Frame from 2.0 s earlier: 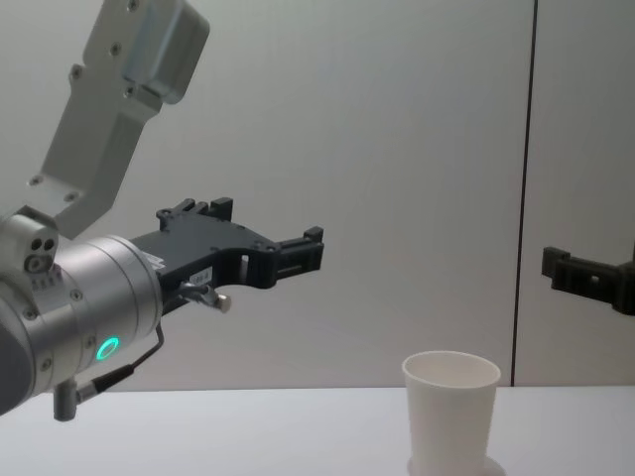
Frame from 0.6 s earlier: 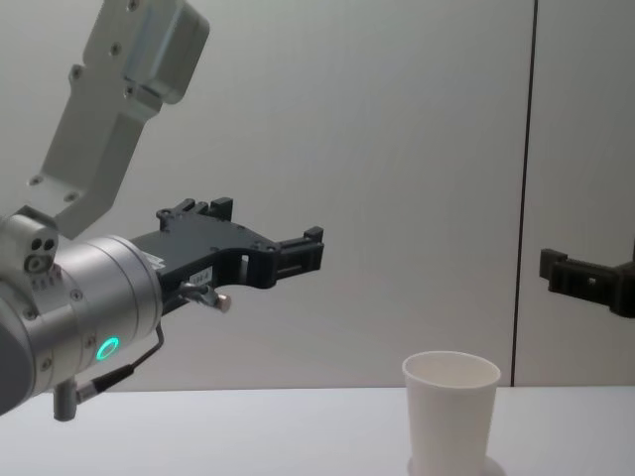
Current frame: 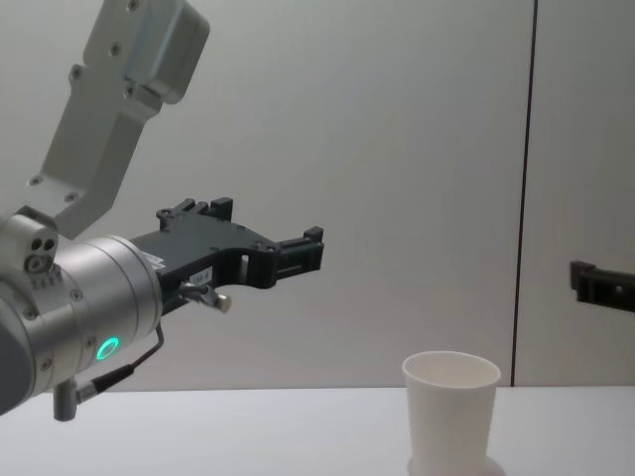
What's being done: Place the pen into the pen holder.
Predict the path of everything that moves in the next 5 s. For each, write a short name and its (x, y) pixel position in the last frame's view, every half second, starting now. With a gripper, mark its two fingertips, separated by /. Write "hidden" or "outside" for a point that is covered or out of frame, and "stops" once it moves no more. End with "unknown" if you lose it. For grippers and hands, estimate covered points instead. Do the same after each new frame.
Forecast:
right gripper: (579, 268)/(633, 260) outside outside outside (633, 388)/(633, 383) (633, 416)/(633, 412) (633, 444)/(633, 440) (633, 455)/(633, 452) (633, 460)/(633, 458) (632, 463)/(633, 462) (627, 463)/(633, 462)

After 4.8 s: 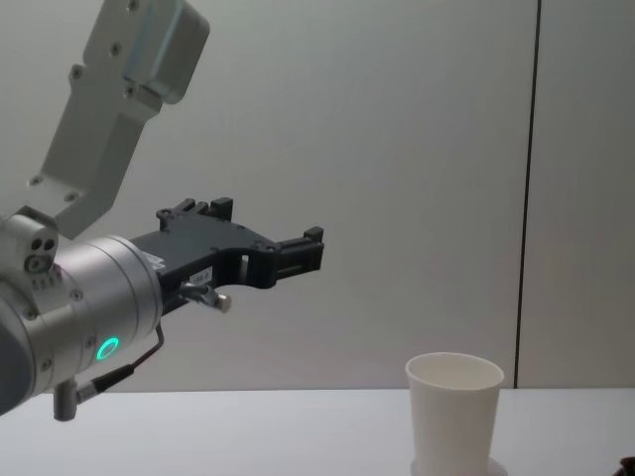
black marker with red ends: hidden hidden hidden hidden hidden hidden (580, 260) (531, 232) (498, 235) (487, 255) (476, 270)
right gripper: (628, 463)/(633, 462) (626, 463)/(633, 462) (622, 417)/(633, 415) (611, 363)/(628, 361) (591, 299)/(609, 297) (571, 236)/(591, 233) (544, 176)/(566, 172) (500, 144)/(522, 140) (473, 147)/(495, 145) (466, 170)/(486, 168) (456, 187)/(477, 185)

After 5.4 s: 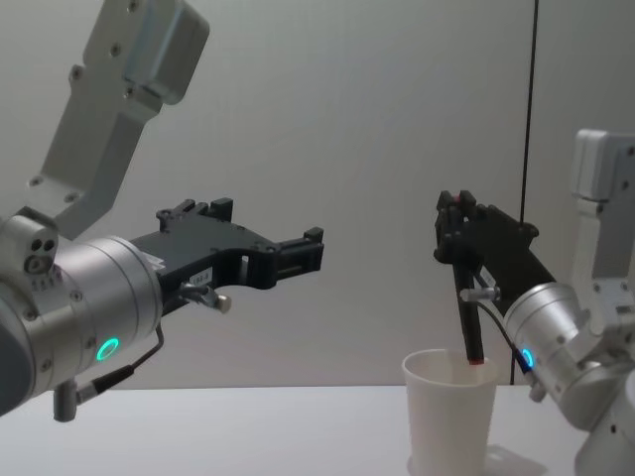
black marker with red ends: (464, 281) (461, 298) (460, 309) (446, 342) (430, 385) (432, 388) stops
right gripper: (446, 197)/(466, 196) (442, 214)/(462, 213) (440, 226)/(460, 224) (429, 233)/(461, 230) (422, 235)/(476, 232) (431, 236)/(499, 233) (457, 235)/(534, 232) (513, 236)/(593, 231) (551, 244)/(632, 236) outside outside

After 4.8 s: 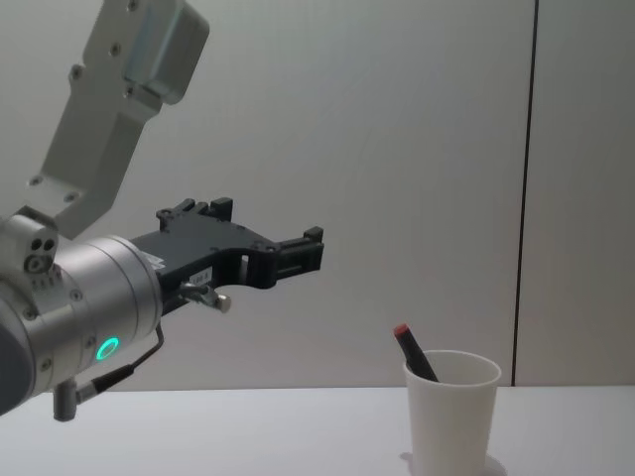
left gripper: (224, 203)/(315, 234) (224, 203)/(315, 234) (220, 208)/(311, 238) (199, 243)/(294, 266) (183, 311)/(279, 326) (148, 403)/(247, 414) (113, 474)/(218, 474) (102, 474)/(204, 474) (102, 474)/(189, 474) (110, 474)/(165, 474) (117, 474)/(141, 474)

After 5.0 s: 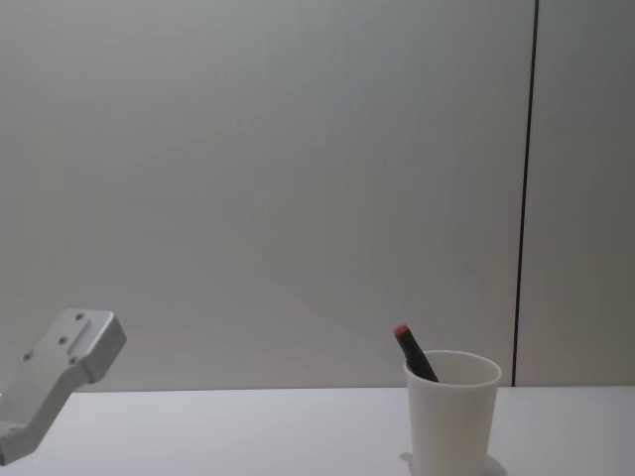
black and silver pen: hidden hidden (125, 468) (132, 430) (185, 357) (262, 321) (343, 297) (423, 273) (484, 285) (520, 294) (531, 296)
left gripper: (117, 474)/(141, 474) (110, 474)/(132, 474) (105, 469)/(125, 470) (112, 434)/(132, 439) (162, 363)/(182, 369) (238, 328)/(257, 335) (317, 304)/(336, 312) (396, 280)/(415, 289) (456, 289)/(476, 299) (490, 297)/(510, 309) (501, 299)/(521, 311)

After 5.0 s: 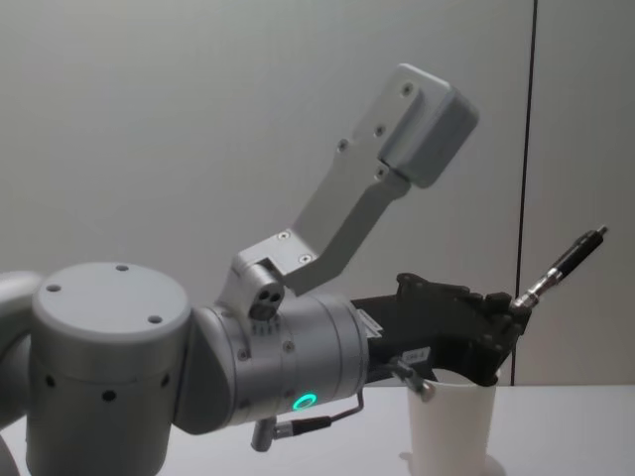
right gripper: outside outside outside outside outside outside outside outside (587, 237)/(633, 302) (564, 231)/(624, 294) (560, 233)/(609, 284)

